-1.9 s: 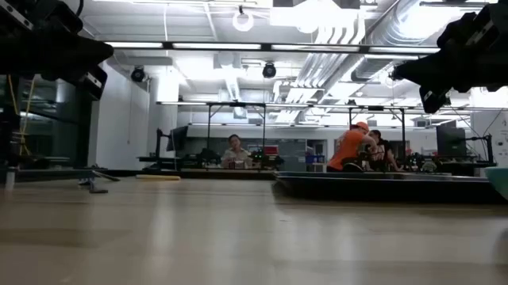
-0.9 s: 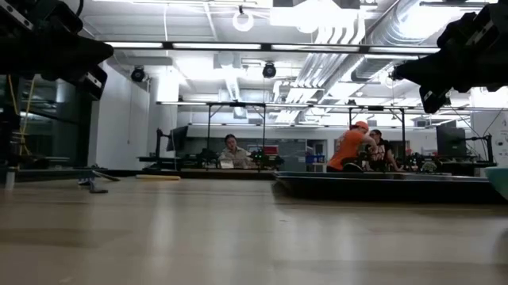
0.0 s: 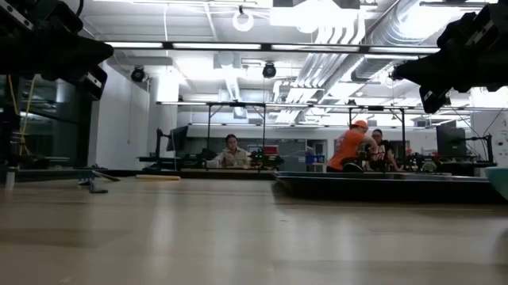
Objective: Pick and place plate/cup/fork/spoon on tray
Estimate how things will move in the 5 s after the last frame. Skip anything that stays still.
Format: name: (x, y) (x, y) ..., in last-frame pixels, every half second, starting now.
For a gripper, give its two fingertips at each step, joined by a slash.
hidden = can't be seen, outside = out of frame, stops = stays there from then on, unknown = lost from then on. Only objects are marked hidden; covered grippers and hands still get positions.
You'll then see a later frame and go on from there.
robot's left gripper: (110, 51)/(110, 51) (110, 51)/(110, 51) (110, 51)/(110, 51) (110, 51)/(110, 51) (110, 51)/(110, 51) (110, 51)/(110, 51) (110, 51)/(110, 51) (110, 51)/(110, 51) (116, 24)/(116, 24) outside outside

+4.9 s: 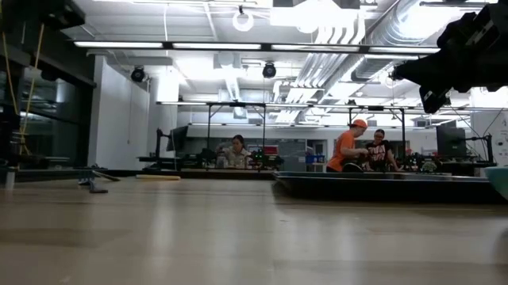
robot's left gripper: outside outside outside (38, 37)/(37, 36) (273, 63)/(273, 63) (278, 132)/(278, 132) (281, 147)/(282, 147) (286, 140)/(294, 138) (284, 84)/(294, 76) (274, 12)/outside outside
robot's right gripper: (398, 69)/(398, 69) (398, 69)/(398, 69) (398, 69)/(398, 69) (398, 69)/(398, 69) (398, 69)/(398, 69) (398, 69)/(398, 69) (398, 69)/(398, 69) (398, 69)/(398, 69) (398, 69)/(398, 69) (398, 69)/(398, 69) (395, 39)/(395, 39)

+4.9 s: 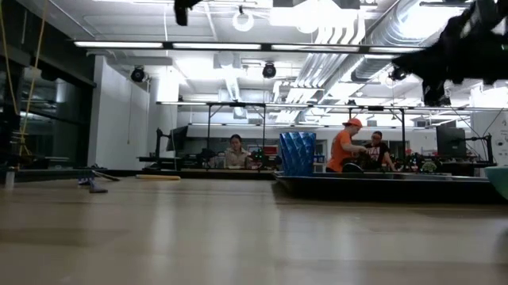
teal plate: (503, 183) (503, 183) (503, 183) (503, 183) (503, 183) (462, 170) (422, 158) (381, 146) (382, 160) (383, 173) (383, 173)
robot's right gripper: (393, 55)/(393, 55) (404, 21)/(404, 22) (458, 63)/(467, 82) outside outside outside (452, 67)/(452, 68) (445, 148)/(445, 148) (446, 166)/(448, 167) (437, 163)/(460, 171) (398, 117)/(423, 131)

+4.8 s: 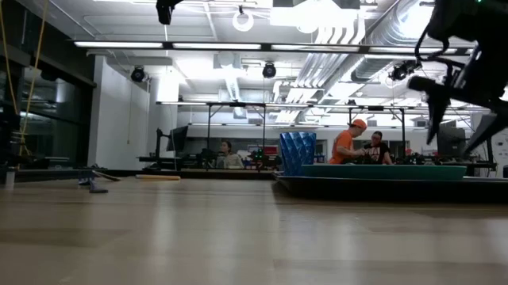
fork with blue-purple handle: (91, 185) (91, 185) (91, 185) (91, 185) (99, 170) (137, 104) (217, 63) (282, 65) (287, 61) (366, 46) (402, 63)
robot's left gripper: outside (187, 40)/(198, 23) (89, 138)/(117, 132) (78, 177)/(110, 172) (83, 187)/(96, 186) (145, 108)/(145, 107) (242, 56)/(242, 56) (293, 66)/(293, 66) (299, 60)/(300, 60) (290, 30)/(297, 21) outside
robot's right gripper: (426, 145)/(458, 156) (372, 87)/(392, 105) (376, 91)/(396, 108) (379, 93)/(400, 110) (378, 93)/(399, 110) (358, 64)/(373, 87) (333, 6)/(338, 36) (318, 36)/(328, 61) (318, 45)/(321, 54) (340, 46)/(341, 46) (366, 42)/(366, 42)

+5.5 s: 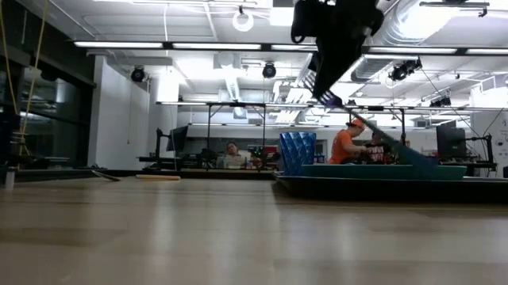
fork with blue-purple handle: (372, 128) (402, 135) (437, 158) hidden hidden hidden hidden hidden hidden hidden hidden
spoon with wooden handle: (137, 177) (137, 177) (137, 177) (137, 177) (137, 177) (137, 177) (137, 177) (137, 177) (137, 177) (139, 177) (150, 154)
robot's left gripper: outside outside outside outside outside outside outside (147, 104)/(157, 104) (125, 154)/(137, 155) (126, 179)/(135, 182) (143, 167)/(145, 167)
robot's right gripper: (313, 97)/(313, 97) (327, 109)/(327, 109) (375, 143)/(375, 143) (367, 178)/(366, 178) (359, 178)/(357, 178) (357, 170)/(340, 174) (324, 52)/(318, 63) (299, 22)/(300, 33) (295, 26)/(297, 37) stops

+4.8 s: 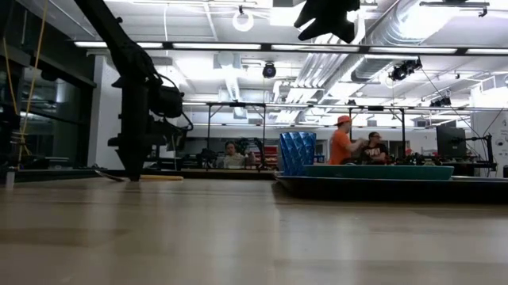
spoon with wooden handle: (140, 177) (169, 119) (210, 59) (258, 37) (261, 37) (359, 71) (364, 67) (339, 52) (325, 52) (319, 62) (312, 71)
robot's left gripper: (132, 182)/(133, 182) (166, 120)/(166, 120) (213, 62)/(214, 61) (259, 43)/(260, 42) (259, 43)/(260, 43) outside outside (288, 66)/(294, 38) (292, 73)/(297, 48) (294, 56)/(294, 55) (248, 60)/(248, 60)
robot's right gripper: (294, 26)/(298, 38) (297, 17)/(297, 30) outside/(276, 11) (275, 13)/(281, 26) (278, 20)/(279, 22) (343, 45)/(344, 45) (380, 46)/(381, 47) (353, 28)/(353, 29) (348, 30)/(348, 31) (346, 22)/(347, 27) (371, 11)/(375, 32)

